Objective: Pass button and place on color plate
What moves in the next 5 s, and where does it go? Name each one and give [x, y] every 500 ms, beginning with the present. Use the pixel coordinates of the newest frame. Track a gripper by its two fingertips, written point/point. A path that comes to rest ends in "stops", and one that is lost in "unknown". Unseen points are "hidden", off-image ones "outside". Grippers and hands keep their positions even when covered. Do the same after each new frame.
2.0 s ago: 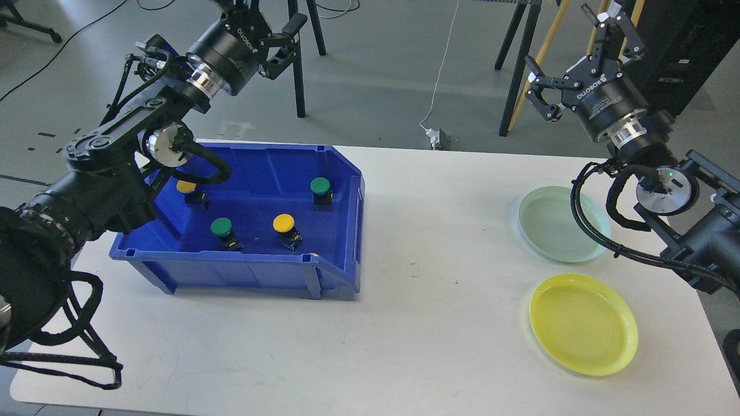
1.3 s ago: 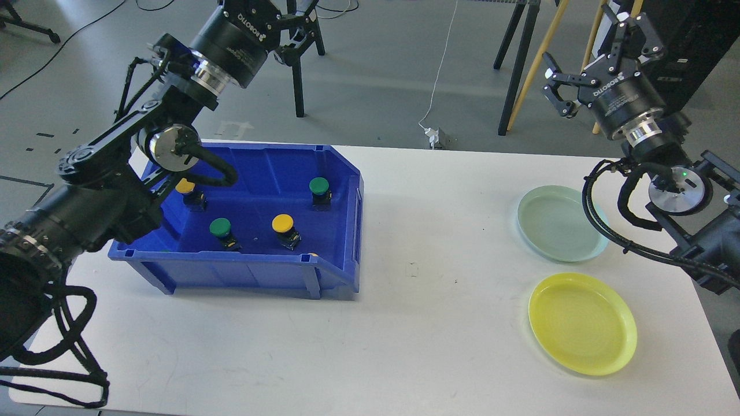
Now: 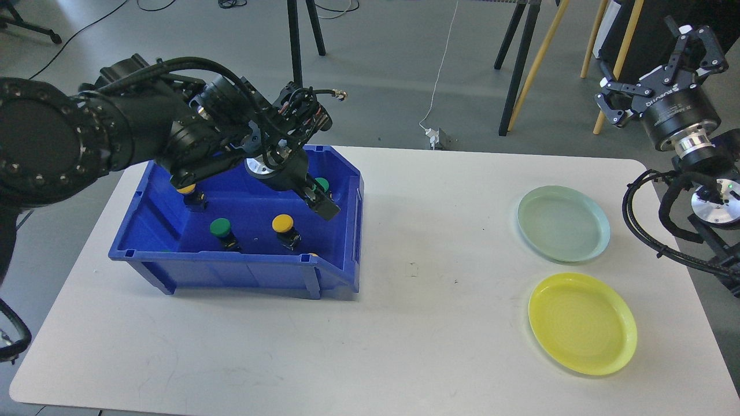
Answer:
yellow push button: [287, 231] [287, 231] [287, 231] [287, 231] [294, 230] [369, 160] [488, 106] [517, 97] [518, 100] [517, 99] [514, 105]
robot's left gripper: [327, 207]/[297, 176] [311, 224]/[281, 195] [301, 231]/[272, 203] [290, 233]/[274, 216] [285, 219]/[285, 219] [361, 144]/[360, 143] [479, 89]/[478, 92] [491, 106]/[490, 109] [492, 107]/[491, 110] [494, 110]/[493, 114] [491, 98]/[479, 138]
robot's right gripper: [667, 17]/[606, 58] [664, 22]/[604, 63] [664, 28]/[605, 69] [663, 34]/[604, 73] [663, 40]/[605, 79] [675, 32]/[615, 72] [627, 20]/[579, 75] [575, 43]/[533, 103] [565, 64]/[528, 120] [535, 75]/[522, 96] [520, 99]/[519, 101]

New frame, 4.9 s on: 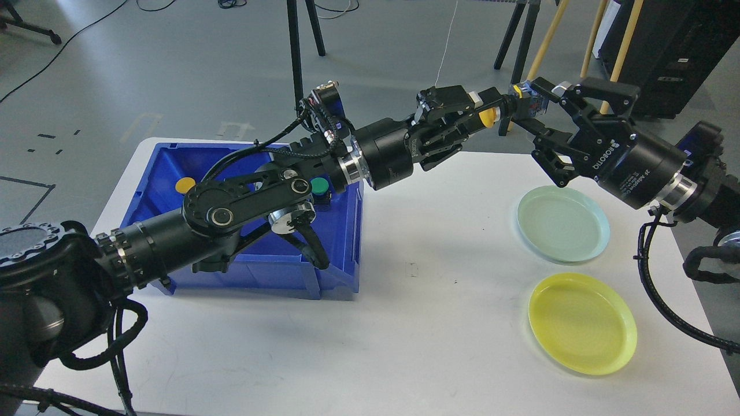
yellow push button: [513, 105] [518, 104] [592, 241] [588, 280] [584, 317] stops
green push button: hidden hidden hidden hidden [225, 235] [225, 235] [226, 235] [227, 235] [227, 234] [232, 231] [323, 123]
robot's left gripper: [494, 101]/[483, 136] [489, 91]/[480, 136] [484, 88]/[475, 134] [437, 71]/[427, 114] [299, 164]/[265, 158] [248, 212]/[213, 192] [249, 228]/[216, 206] [233, 237]/[200, 215] [219, 235]/[207, 226] [219, 229]/[217, 228] [289, 128]/[287, 127]
robot's right gripper: [521, 97]/[520, 100] [530, 99]/[530, 100] [598, 236]/[598, 236] [607, 296]/[606, 343] [608, 257]/[594, 306] [672, 118]/[617, 166] [671, 124]/[617, 172] [669, 129]/[615, 176] [670, 133]/[617, 180] stops

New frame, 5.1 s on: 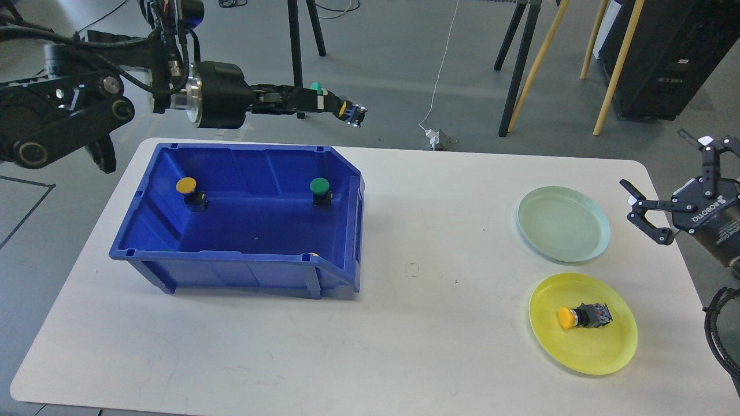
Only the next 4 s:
green push button: [338, 106] [486, 86] [521, 100] [519, 101] [517, 101] [517, 107] [518, 119] [611, 159] [593, 206]
robot's left gripper: [314, 111]/[311, 111] [474, 98]/[473, 101] [506, 113]/[505, 115] [504, 114]/[503, 117] [502, 112]/[501, 115] [509, 112]/[500, 130] [503, 98]/[486, 136] stops
robot's right gripper: [678, 131]/[623, 178] [684, 116]/[629, 164] [616, 67]/[573, 127] [545, 58]/[516, 123] [521, 84]/[512, 104] [510, 99]/[510, 99] [514, 110]/[513, 110] [628, 149]/[628, 149] [596, 186]/[604, 210]

